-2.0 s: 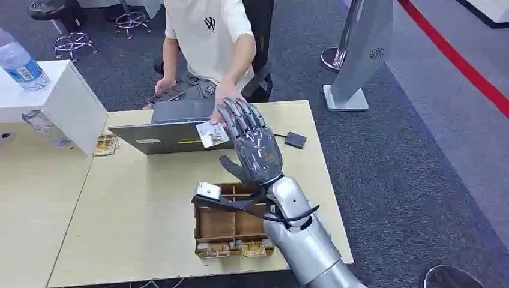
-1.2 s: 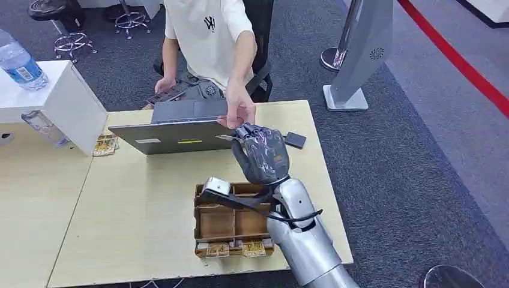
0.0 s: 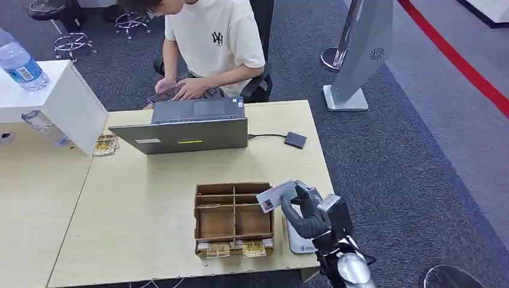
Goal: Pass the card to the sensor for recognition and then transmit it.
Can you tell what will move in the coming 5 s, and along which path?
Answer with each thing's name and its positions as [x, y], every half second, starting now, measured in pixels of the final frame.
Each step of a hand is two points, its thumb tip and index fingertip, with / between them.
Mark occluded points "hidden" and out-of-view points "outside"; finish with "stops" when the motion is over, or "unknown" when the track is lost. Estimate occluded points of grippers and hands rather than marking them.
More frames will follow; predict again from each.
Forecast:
white ID card: [277, 197] [299, 197] [317, 197] [316, 200] [321, 208] [315, 213] [310, 217] [309, 218] [308, 218] [311, 209] [326, 166]
robot hand: [284, 198]/[293, 185] [305, 199]/[316, 188] [322, 200]/[333, 189] [321, 202]/[332, 190] [327, 208]/[335, 195] [321, 212]/[327, 197] [316, 216]/[320, 200] [316, 216]/[318, 200] [315, 216]/[317, 200] [317, 209]/[320, 194] [332, 169]/[341, 160]
human hand on the right: [177, 85]/[173, 99] [178, 84]/[172, 99] [179, 84]/[172, 99] [178, 84]/[171, 99] [175, 84]/[165, 96] [174, 84]/[165, 96] [173, 84]/[163, 93] [173, 82]/[162, 92] [173, 82]/[163, 93] [173, 83]/[164, 94] [176, 85]/[169, 99]

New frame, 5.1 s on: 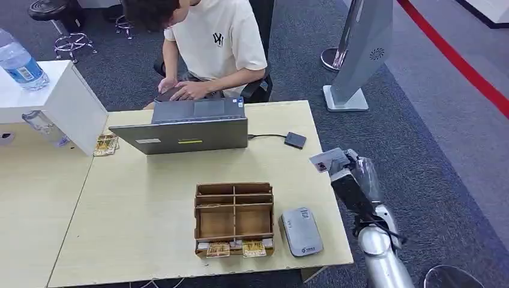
white ID card: [328, 160] [302, 144] [256, 119] [239, 85] [242, 78] [280, 105] [283, 112] [286, 110] [287, 114] stops
black smartphone: [171, 95] [171, 95] [172, 94] [172, 94] [171, 94] [170, 94] [167, 90] [164, 86] [156, 83] stops
robot hand: [334, 164]/[344, 155] [307, 148]/[313, 140] [260, 123]/[261, 113] [245, 100]/[241, 81] [233, 122]/[222, 79] [231, 161]/[230, 111] [247, 170]/[253, 136] [238, 190]/[235, 173] [242, 211]/[240, 198] [243, 213]/[241, 196] [243, 214]/[239, 189]
human hand on the left: [165, 90]/[160, 91] [164, 91]/[160, 91] [165, 91]/[161, 91] [165, 90]/[161, 90] [166, 90]/[161, 89] [165, 89]/[160, 90] [161, 87]/[160, 94] [152, 81]/[157, 90] [142, 78]/[149, 86] stops
human hand on the right: [177, 85]/[170, 99] [199, 81]/[207, 84] [232, 81]/[238, 88] [237, 81]/[234, 95] [244, 72]/[250, 77] [277, 100]/[285, 104] [279, 108]/[287, 110] [282, 109]/[289, 109] [283, 111]/[290, 110] stops

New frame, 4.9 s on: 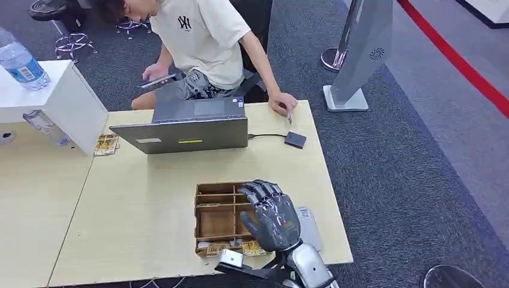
white ID card: [289, 116] [289, 118] [289, 117] [288, 116] [287, 115] [285, 115] [283, 117] [282, 118] [280, 119] [279, 116] [276, 111]
yellow patterned card: hidden hidden hidden hidden hidden [258, 204] [257, 204] [261, 190] [270, 161] [273, 156] [252, 120]
yellow patterned card: [210, 205] [210, 205] [210, 205] [210, 205] [210, 203] [210, 202] [212, 200] [212, 197] stops
black smartphone: [158, 81] [162, 78] [166, 80] [170, 81] [173, 81] [177, 81] [176, 81] [176, 81] [176, 81] [176, 81] [171, 84]
robot hand: [243, 214]/[239, 189] [243, 215]/[239, 190] [251, 208]/[249, 191] [255, 206]/[255, 193] [257, 207]/[257, 195] [258, 208]/[258, 197] [258, 207]/[257, 198] [265, 195]/[267, 185] [285, 168]/[289, 160] [288, 163]/[292, 156] [263, 130]/[264, 120]
human hand on the left: [144, 77]/[151, 84] [150, 74]/[155, 83] [153, 75]/[159, 84] [155, 76]/[162, 85] [157, 78]/[164, 85] [159, 80]/[166, 86] [161, 80]/[167, 86] [162, 80]/[167, 86] [160, 80]/[167, 86] stops
human hand on the right: [286, 113]/[291, 111] [285, 113]/[290, 111] [285, 113]/[290, 111] [285, 113]/[290, 111] [283, 113]/[290, 112] [282, 114]/[289, 112] [280, 114]/[289, 113] [279, 115]/[289, 113] [278, 115]/[288, 114] [278, 114]/[284, 116] [269, 109]/[281, 110]

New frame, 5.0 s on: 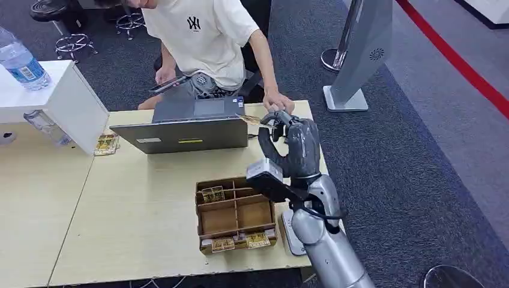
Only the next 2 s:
yellow patterned card: [252, 120] [240, 95] hidden hidden [266, 127]
robot hand: [263, 130]/[264, 120] [246, 101]/[245, 89] [252, 107]/[252, 77] [220, 148]/[217, 124] [188, 189]/[182, 171]
human hand on the right: [269, 109]/[281, 110] [242, 88]/[253, 90] [256, 86]/[266, 89] [259, 103]/[268, 105] [262, 120]/[269, 121]

